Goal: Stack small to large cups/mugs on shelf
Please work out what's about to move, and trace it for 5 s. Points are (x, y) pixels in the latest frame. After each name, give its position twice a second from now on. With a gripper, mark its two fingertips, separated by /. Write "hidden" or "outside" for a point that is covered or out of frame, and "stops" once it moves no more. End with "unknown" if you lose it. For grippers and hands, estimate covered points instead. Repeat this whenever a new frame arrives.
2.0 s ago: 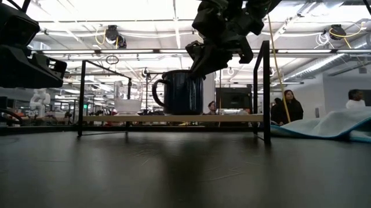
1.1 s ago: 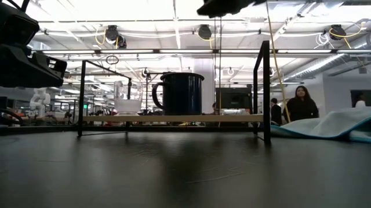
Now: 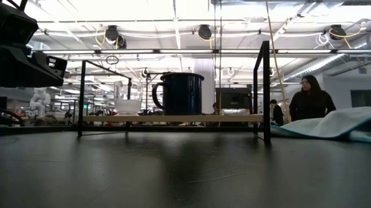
mint green mug: hidden hidden hidden hidden hidden hidden hidden hidden (362, 28) (352, 30) (335, 34)

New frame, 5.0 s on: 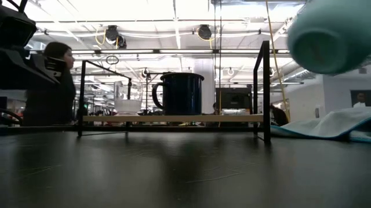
mint green mug: (335, 34) (290, 16) (235, 14) (225, 32) (219, 48) (227, 55) (231, 73) (231, 83) (230, 88) (229, 90) (228, 91)
left gripper: (58, 83)/(61, 83) (58, 84)/(61, 84) (58, 85)/(61, 85) (57, 87)/(60, 87) (56, 88)/(59, 88) (55, 88)/(58, 88) stops
right gripper: outside outside outside outside (226, 32)/(229, 35) (231, 38)/(234, 41) (236, 57)/(239, 59) (235, 66)/(238, 68) (234, 70)/(237, 72) (233, 73)/(236, 75) (232, 74)/(235, 76)

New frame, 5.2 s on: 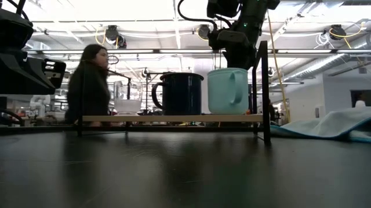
left gripper: (53, 90)/(56, 90) (53, 90)/(56, 90) (53, 90)/(56, 90) (55, 76)/(60, 77) (59, 58)/(64, 59) (67, 55)/(70, 56) (74, 55)/(76, 55) (74, 53)/(76, 53) stops
right gripper: (232, 74)/(235, 76) (230, 73)/(237, 76) (228, 66)/(238, 64) (256, 35)/(275, 39) (284, 18)/(309, 28) (295, 35)/(309, 40) (305, 47)/(308, 48) (318, 35)/(321, 36) (323, 31)/(325, 33) (321, 29)/(323, 31) (321, 28)/(323, 29)

